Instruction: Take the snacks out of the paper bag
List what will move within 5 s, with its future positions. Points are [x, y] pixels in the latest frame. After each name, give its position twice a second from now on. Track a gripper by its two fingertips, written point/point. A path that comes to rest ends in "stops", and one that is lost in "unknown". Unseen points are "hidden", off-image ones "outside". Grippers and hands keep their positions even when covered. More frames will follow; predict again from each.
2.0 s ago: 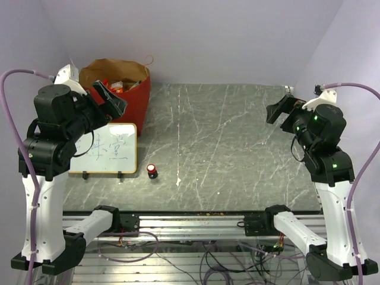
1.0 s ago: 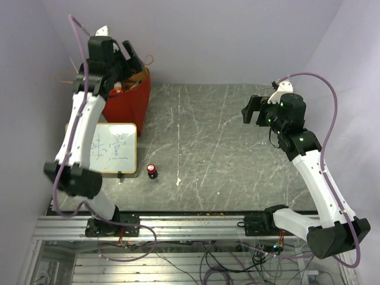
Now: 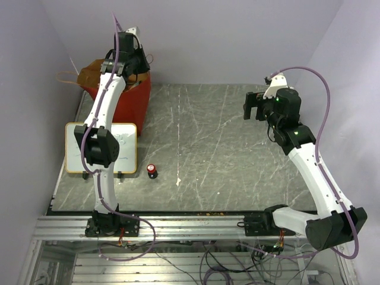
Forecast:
red paper bag: [118, 95] [129, 97] [158, 101] [167, 104] stops
small red snack packet: hidden [114, 86] [145, 90] [156, 93] stops
tan and teal chip bag: [131, 89] hidden [172, 101] [179, 105] stops
robot's left gripper: [151, 67]/[152, 67] [173, 79]/[173, 79] [205, 96]/[205, 96] [179, 85]/[193, 85] [125, 80]/[138, 70] [112, 85]/[118, 76] [125, 71]/[128, 62] [122, 71]/[125, 60] [119, 68]/[124, 57] [135, 65]/[136, 64] [145, 59]/[145, 59]
robot's right gripper: [244, 105]/[268, 103] [242, 103]/[266, 101] [237, 104]/[259, 103] [219, 105]/[238, 103] [207, 96]/[222, 96] [202, 96]/[215, 95] stops

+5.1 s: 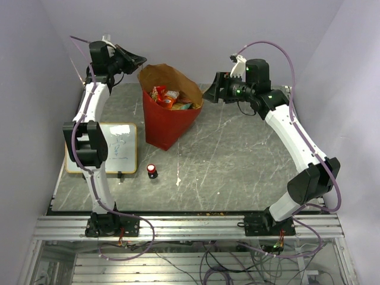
red paper bag: [169, 105] [173, 106] [176, 106] [180, 112] [186, 118] [192, 125] [195, 131] stops
small red snack packet: [159, 94] [164, 96] [168, 97] [176, 102] [185, 111] [191, 123] [207, 142] stops
orange and white snack packet: [169, 100] [174, 100] [176, 100] [184, 105] [191, 110] [195, 114] [200, 122] stops
tan and teal chip bag: [180, 107] [186, 111] [188, 113] [190, 121] [193, 130] [195, 138] [196, 144] stops
robot's left gripper: [147, 60]/[147, 60] [160, 60]/[160, 60] [167, 63]/[167, 63] [180, 66]/[180, 66] [189, 83]/[189, 83] [187, 89]/[187, 89] [191, 97]/[191, 97] [190, 99]/[190, 99] [191, 97]/[191, 97] [192, 95]/[192, 95] [189, 94]/[189, 94]
robot's right gripper: [203, 96]/[216, 95] [206, 101]/[220, 101] [215, 110]/[217, 110] [203, 131]/[204, 130] [210, 138]/[211, 138] [214, 130]/[218, 130] [211, 120]/[226, 120] [197, 109]/[209, 113] [201, 130]/[213, 131] [206, 151]/[211, 134] [206, 157]/[205, 141]

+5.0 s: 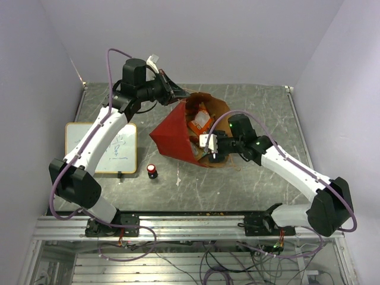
red paper bag: [195, 131] [194, 131] [192, 129] [189, 128] [188, 128] [188, 128] [188, 128] [188, 131] [188, 136] [188, 135] [187, 131]
small red snack packet: [208, 144] [207, 143] [211, 137] [216, 130] [240, 127] [277, 158] [289, 174] [279, 170] stops
orange and white snack packet: [201, 121] [201, 121] [198, 122] [195, 122] [194, 122] [194, 122] [194, 122] [194, 124] [196, 127] [196, 125] hidden
tan and teal chip bag: [196, 144] [195, 143] [192, 141] [190, 138] [189, 138] [189, 138] [189, 138] [189, 139] [192, 145] [191, 144] [190, 141]
robot's left gripper: [189, 94]/[189, 94] [187, 96]/[187, 96] [185, 95]/[185, 95] [174, 89]/[174, 89] [173, 91]/[173, 91] [171, 90]/[171, 90] [171, 90]/[171, 90] [170, 97]/[170, 97] [178, 109]/[178, 109] [177, 109]/[177, 109] [174, 108]/[174, 108]
robot's right gripper: [206, 156]/[206, 140] [206, 152]/[206, 140] [201, 135]/[202, 134] [213, 125]/[213, 125] [244, 117]/[245, 117] [282, 143]/[283, 143] [296, 166]/[297, 166] [270, 141]/[285, 151] [223, 126]/[240, 130] [193, 139]/[210, 136] [183, 131]/[202, 124]

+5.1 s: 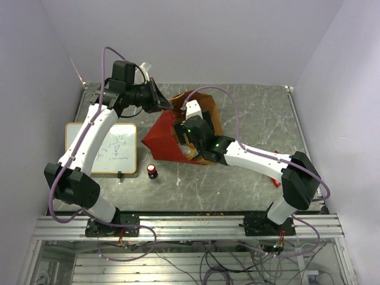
orange and white snack packet: hidden hidden hidden [204, 125] [225, 121] [262, 114] [292, 145] [282, 146] [272, 148] [265, 146] [264, 145]
robot's right gripper: [182, 130]/[202, 123] [180, 127]/[198, 119] [192, 122]/[202, 118] [196, 116]/[197, 115] [212, 108]/[212, 108] [267, 100]/[268, 101] [301, 137]/[301, 137] [278, 131]/[278, 131] [262, 135]/[272, 135] [251, 136]/[269, 139] [226, 139]/[241, 139]

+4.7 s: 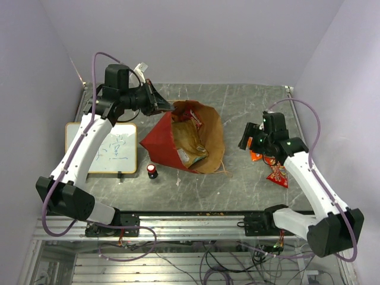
red paper bag: [186, 138] [185, 137] [183, 136] [183, 135] [183, 135] [183, 134] [182, 132] stops
tan and teal chip bag: [188, 144] [187, 143] [187, 143] [186, 142] [186, 142] [188, 140] [194, 127] [205, 104] [232, 80] [244, 99] [241, 116]
robot's left gripper: [174, 108]/[174, 108] [172, 111]/[172, 111] [171, 109]/[171, 109] [172, 110]/[172, 110] [172, 109]/[172, 109] [168, 107]/[168, 107] [167, 103]/[167, 103] stops
robot's right gripper: [240, 144]/[256, 149] [207, 147]/[218, 136] [202, 164]/[201, 148] [185, 166]/[184, 150] [183, 148]/[183, 145] [196, 137]/[196, 137] [197, 127]/[197, 126] [218, 106]/[218, 105] [251, 73]/[251, 73] [246, 102]/[247, 101] [224, 114]/[238, 102]

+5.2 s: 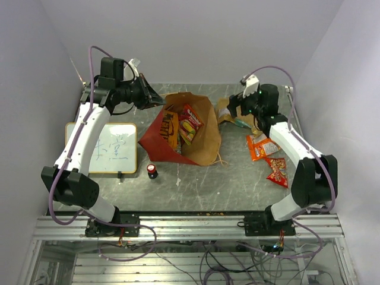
red paper bag: [183, 130] [183, 130] [183, 130] [184, 131] [184, 133] [184, 135] stops
orange Kettle chip bag: [169, 129] [169, 129] [169, 129] [170, 130] [171, 132] [172, 133] [172, 134] [171, 134] [175, 134] [181, 130] [186, 122]
robot's left gripper: [166, 102]/[166, 102] [165, 102]/[165, 102] [165, 104]/[165, 104] [166, 103]/[166, 103] [172, 110]/[172, 110] [173, 109]/[173, 109] [174, 113]/[174, 113] [174, 115]/[174, 115] [173, 114]/[173, 114] [168, 110]/[168, 110] [165, 108]/[165, 108]
robot's right gripper: [228, 106]/[244, 99] [229, 122]/[245, 121] [232, 123]/[247, 116] [230, 103]/[247, 104] [217, 121]/[230, 123] [185, 135]/[196, 135] [170, 136]/[185, 138] [164, 135]/[172, 137] [175, 132]/[176, 132] [188, 127]/[188, 127] [187, 102]/[187, 102]

